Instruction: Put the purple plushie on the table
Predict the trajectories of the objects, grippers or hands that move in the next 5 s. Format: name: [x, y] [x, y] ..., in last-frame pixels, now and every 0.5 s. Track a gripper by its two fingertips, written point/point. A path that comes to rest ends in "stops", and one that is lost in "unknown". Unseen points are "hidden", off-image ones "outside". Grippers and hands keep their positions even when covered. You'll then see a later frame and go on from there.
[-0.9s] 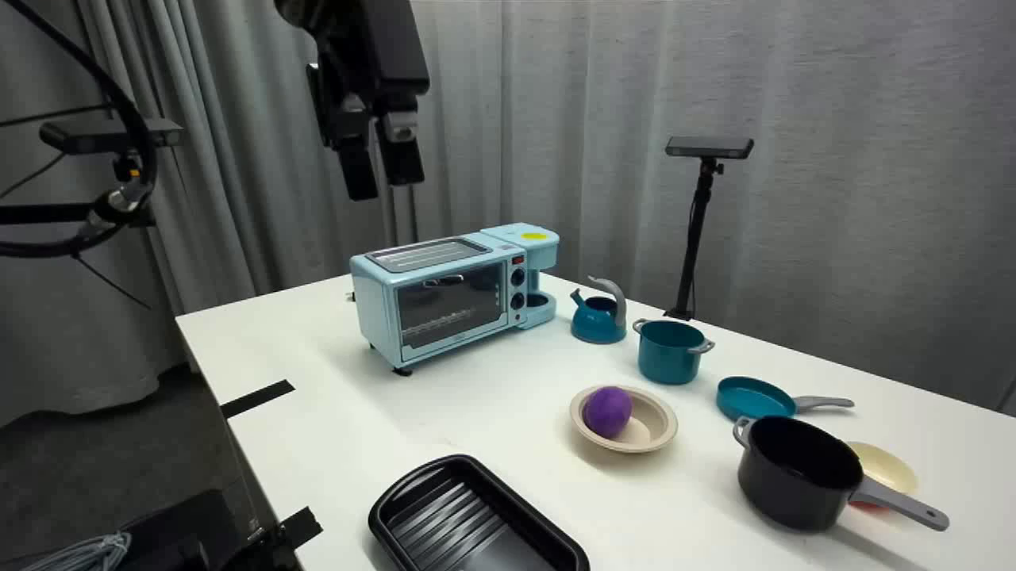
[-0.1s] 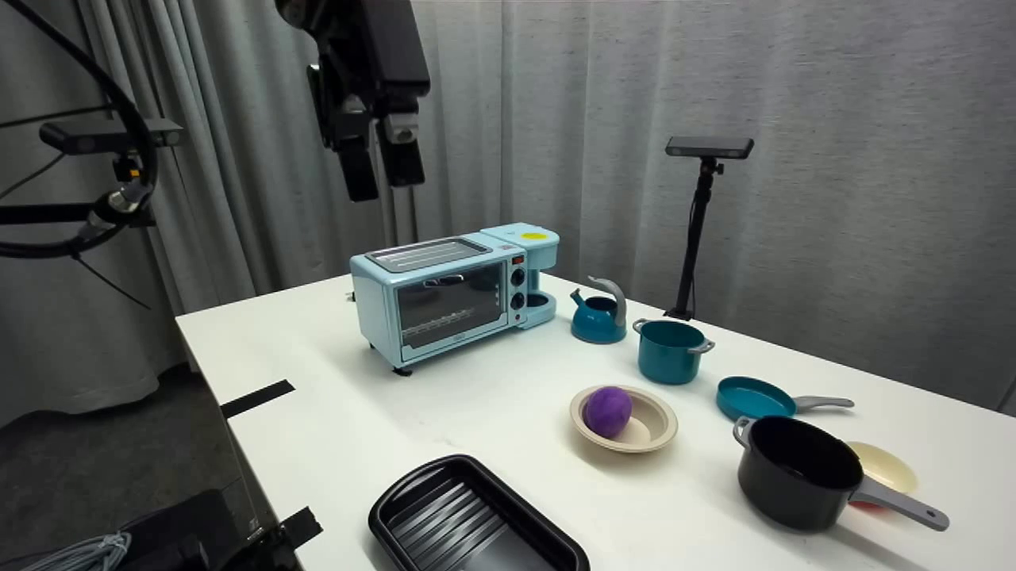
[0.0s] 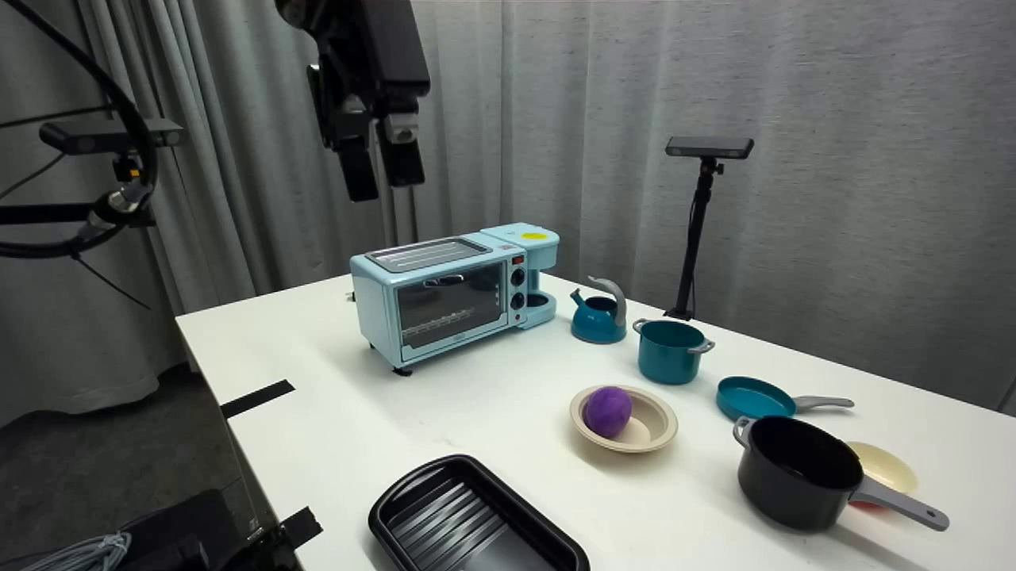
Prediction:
gripper: [408, 184]/[369, 199] [408, 184]/[369, 199] [408, 185]/[368, 200] [429, 235]/[385, 240] [531, 285]/[481, 280] [552, 353]/[511, 338] [590, 381]/[553, 364] [616, 384]/[581, 366] [617, 384]/[582, 366] [628, 412]/[593, 393] [633, 421]/[612, 409]

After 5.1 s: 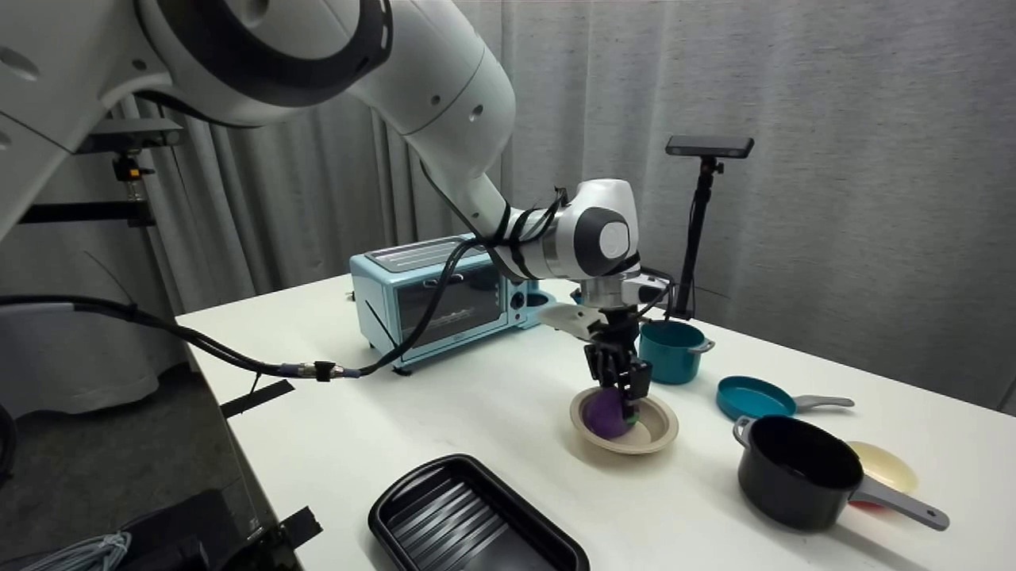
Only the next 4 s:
purple plushie: [608, 412] [618, 374] [578, 327] [527, 342] [503, 376] [501, 388] stops
gripper: [628, 418]/[613, 409] [634, 379]/[624, 375] [591, 332]/[583, 328] [539, 347]/[530, 342] [512, 381]/[499, 372] [531, 375]/[501, 355] [558, 355]/[524, 333] [579, 362]/[544, 339] [578, 362]/[544, 339]

